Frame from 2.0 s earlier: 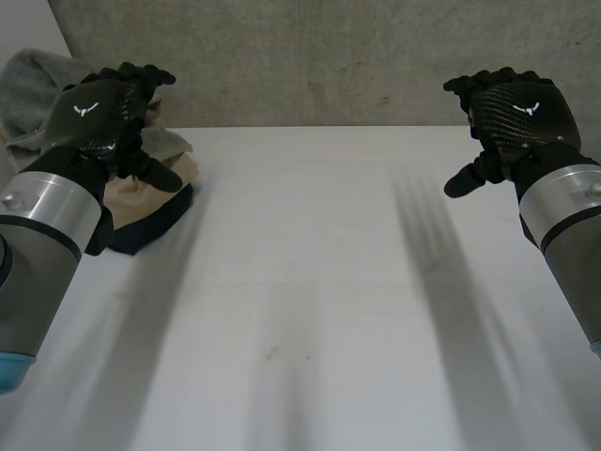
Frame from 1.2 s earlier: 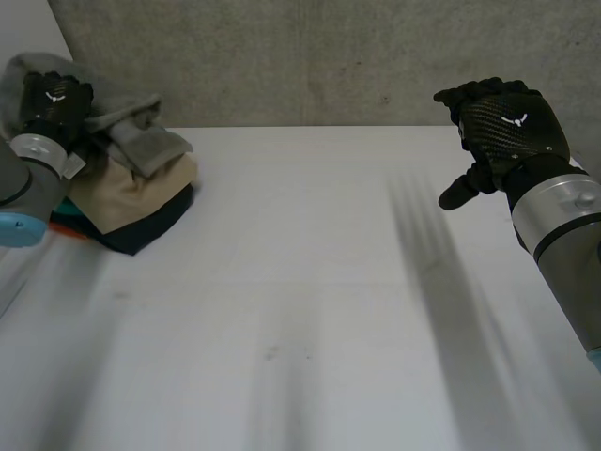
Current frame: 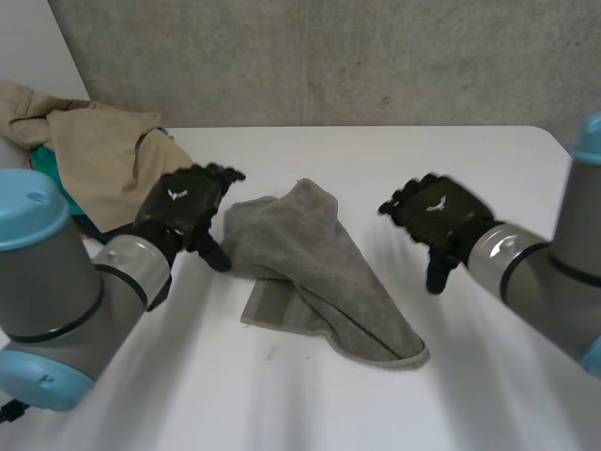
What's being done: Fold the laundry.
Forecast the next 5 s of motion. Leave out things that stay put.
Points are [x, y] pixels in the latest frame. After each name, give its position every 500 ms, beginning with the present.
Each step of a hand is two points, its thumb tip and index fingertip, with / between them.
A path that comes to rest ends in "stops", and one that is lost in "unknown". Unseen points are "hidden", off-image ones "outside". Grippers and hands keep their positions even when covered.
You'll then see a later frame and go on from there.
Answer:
gray towel: [316, 279] [326, 273] [347, 264] [352, 281] [344, 294] [359, 280] [392, 244] [401, 234] [319, 291] [324, 297] [376, 256]
left robot hand: [226, 268]/[244, 178] [260, 264]/[281, 212] [282, 223]/[295, 197] [268, 262]/[280, 221] [211, 278]/[224, 196] [233, 292]/[242, 211] [305, 311]/[309, 238] [276, 235]/[282, 209] [255, 243]/[266, 186] [208, 349]/[212, 266] [191, 262]/[197, 240]
right robot hand: [434, 290]/[380, 210] [398, 314]/[372, 251] [420, 240]/[409, 213] [391, 222]/[377, 183] [375, 350]/[354, 266] [363, 267]/[351, 238] [417, 174]/[399, 146] [496, 169]/[479, 140] [442, 241]/[431, 218] [453, 255]/[439, 231] [532, 191]/[516, 166]

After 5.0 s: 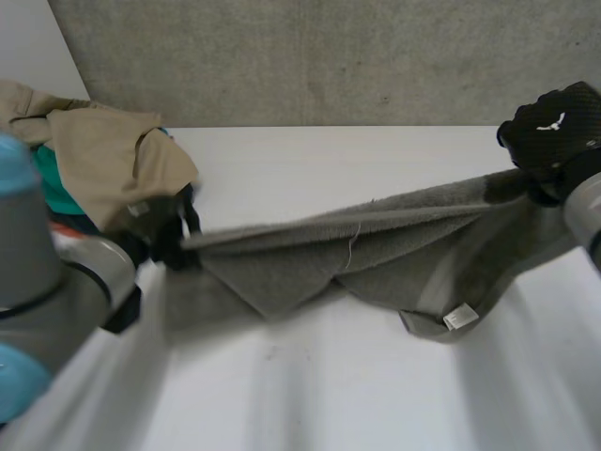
gray towel: [376, 256] [324, 253] [227, 177] [225, 173] [265, 199] [349, 280] [353, 280] [346, 251] [354, 183] [345, 185] [341, 230]
left robot hand: [191, 262]/[197, 240] [188, 182]/[197, 165] [179, 61]/[187, 42] [163, 58]/[176, 28] [175, 100]/[191, 65] [208, 239]/[220, 215] [200, 248]/[211, 224] [169, 220]/[182, 195] [171, 140]/[182, 117] [196, 175]/[206, 153] [203, 247]/[214, 226]
right robot hand: [532, 191]/[516, 166] [513, 200]/[497, 175] [474, 108]/[466, 73] [367, 215]/[342, 149] [373, 217]/[356, 185] [465, 283]/[426, 216] [497, 278]/[464, 220] [538, 248]/[515, 215] [554, 134]/[540, 109] [516, 168]/[503, 141] [507, 254]/[482, 209]

